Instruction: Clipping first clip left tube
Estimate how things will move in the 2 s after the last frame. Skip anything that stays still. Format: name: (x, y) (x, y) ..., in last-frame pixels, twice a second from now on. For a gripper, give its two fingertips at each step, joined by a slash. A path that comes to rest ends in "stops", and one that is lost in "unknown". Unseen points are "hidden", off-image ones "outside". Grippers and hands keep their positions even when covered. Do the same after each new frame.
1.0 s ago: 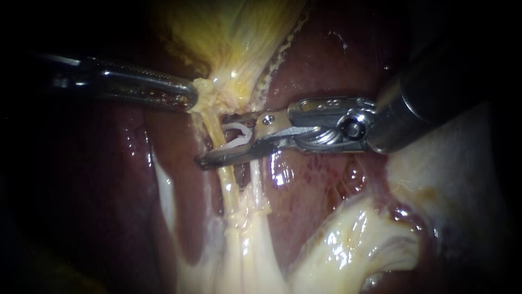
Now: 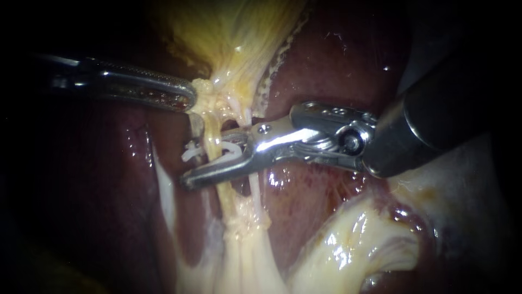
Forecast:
white surgical clip: (211, 157) (212, 159) (207, 218) stops
right gripper: (182, 183)/(188, 149) (184, 185)/(188, 151) (185, 247)/(181, 212) (181, 238)/(180, 215) (178, 228)/(179, 218)

